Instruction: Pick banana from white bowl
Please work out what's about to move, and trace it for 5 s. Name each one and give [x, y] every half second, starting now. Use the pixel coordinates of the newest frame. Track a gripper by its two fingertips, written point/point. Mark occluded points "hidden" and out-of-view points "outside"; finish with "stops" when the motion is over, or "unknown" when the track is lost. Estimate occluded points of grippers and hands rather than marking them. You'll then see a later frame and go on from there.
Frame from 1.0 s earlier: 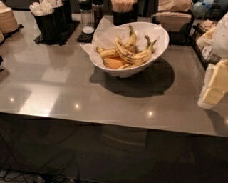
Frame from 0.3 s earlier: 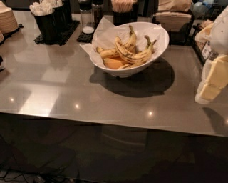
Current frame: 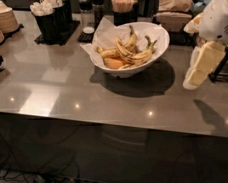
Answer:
robot gripper: [188, 87]/[185, 30] [178, 74]/[177, 19] [168, 65]/[169, 14] [157, 58]/[161, 14] [144, 50]/[150, 18] [140, 52]/[147, 21] [136, 53]/[144, 25] [131, 56]/[140, 29] [125, 61]/[135, 36] [121, 62]/[131, 37] [120, 64]/[129, 40]

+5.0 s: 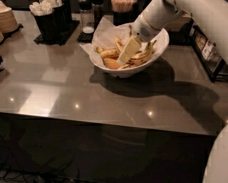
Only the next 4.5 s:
curved yellow banana: [133, 55] [133, 55] [134, 55] [133, 55] [133, 55] [143, 49] [154, 42] [164, 37] [171, 36] [171, 25]
white bowl: [129, 50] [129, 50] [129, 50] [129, 50] [129, 50] [133, 51] [137, 52] [141, 53] [147, 55] [147, 55]
brown-spotted banana: [121, 49] [121, 49] [121, 49] [121, 49] [120, 49] [124, 50] [127, 50] [132, 51] [138, 53] [138, 53]
orange-tinted banana: [120, 62] [120, 62] [120, 62] [120, 62] [120, 63] [124, 63] [128, 64] [132, 65] [136, 66] [136, 66]
streaked yellow banana: [138, 62] [138, 62] [138, 62] [138, 62] [138, 62] [141, 63] [145, 64] [149, 65] [155, 66] [155, 66]
white paper liner: [121, 45] [121, 45] [121, 45] [121, 45] [120, 45] [124, 46] [128, 47] [132, 48] [138, 49] [138, 49]
robot gripper: [120, 64]/[129, 40] [121, 67]/[129, 44] [121, 68]/[130, 46] [122, 66]/[129, 50] [123, 64]/[129, 53] [133, 60]/[140, 50] [143, 56]/[150, 46] [152, 53]/[160, 44] [159, 54]/[167, 42] [158, 44]/[167, 33]

